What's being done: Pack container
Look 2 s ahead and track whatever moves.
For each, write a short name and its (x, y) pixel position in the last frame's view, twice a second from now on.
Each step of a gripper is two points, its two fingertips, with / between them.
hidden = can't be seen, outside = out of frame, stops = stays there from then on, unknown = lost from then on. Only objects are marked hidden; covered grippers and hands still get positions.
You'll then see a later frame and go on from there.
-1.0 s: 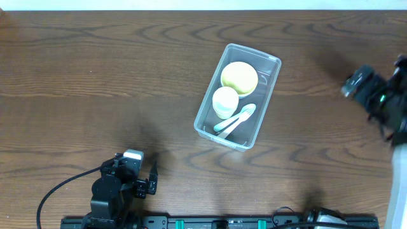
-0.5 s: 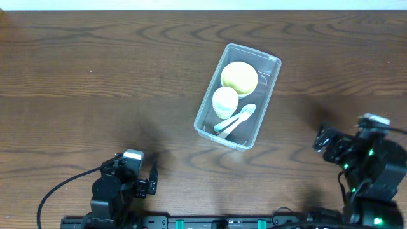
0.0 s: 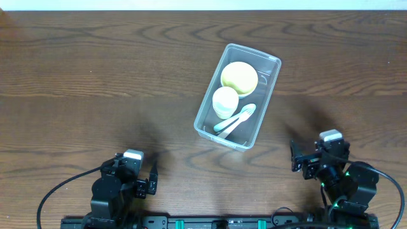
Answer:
robot's right gripper: (291, 142)/(323, 134) (282, 146)/(313, 135) stops

